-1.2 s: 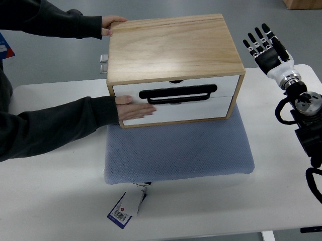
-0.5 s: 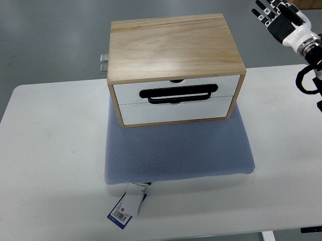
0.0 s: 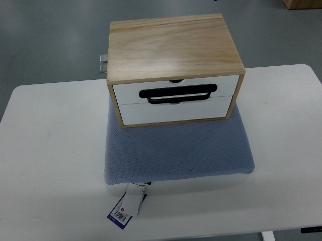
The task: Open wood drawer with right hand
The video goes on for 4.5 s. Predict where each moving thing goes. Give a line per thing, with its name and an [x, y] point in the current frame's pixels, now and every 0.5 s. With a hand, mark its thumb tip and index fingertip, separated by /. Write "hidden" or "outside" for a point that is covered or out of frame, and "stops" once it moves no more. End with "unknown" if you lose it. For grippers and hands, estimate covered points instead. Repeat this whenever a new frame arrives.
white-fronted wooden drawer with black handle: [177, 89] [177, 89] [177, 89] [177, 89] [177, 89] [179, 100] [182, 108] [183, 111] stops
right robot hand: outside outside outside [175, 122]/[155, 92] [185, 130]/[166, 99] [190, 150]/[164, 124] [200, 165]/[167, 139] [205, 162]/[167, 133] outside [292, 0]/[282, 0]

